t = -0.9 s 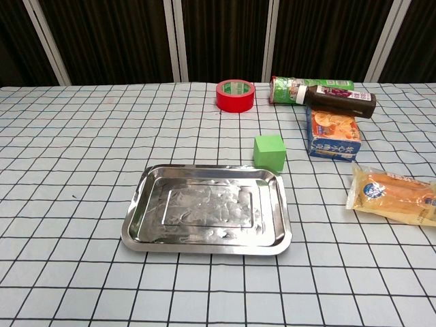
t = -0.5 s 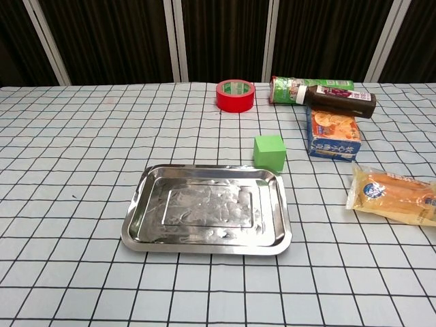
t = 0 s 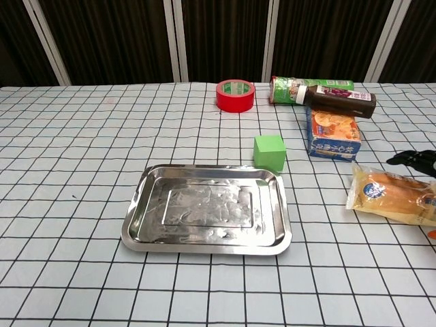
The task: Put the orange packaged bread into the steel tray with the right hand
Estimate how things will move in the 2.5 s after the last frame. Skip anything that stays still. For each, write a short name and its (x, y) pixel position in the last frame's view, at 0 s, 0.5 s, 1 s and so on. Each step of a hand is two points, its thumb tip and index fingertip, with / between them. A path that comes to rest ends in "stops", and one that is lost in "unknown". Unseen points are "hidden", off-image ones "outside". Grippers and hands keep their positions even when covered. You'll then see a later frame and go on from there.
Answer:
orange packaged bread: (401, 198) (401, 201) (367, 192) (270, 189) (193, 196) (196, 196)
right robot hand: (429, 235)/(388, 162) (410, 223)/(388, 172) (375, 213)/(354, 164) (281, 209)/(259, 161) (211, 215)/(185, 169) (233, 206)/(191, 136)

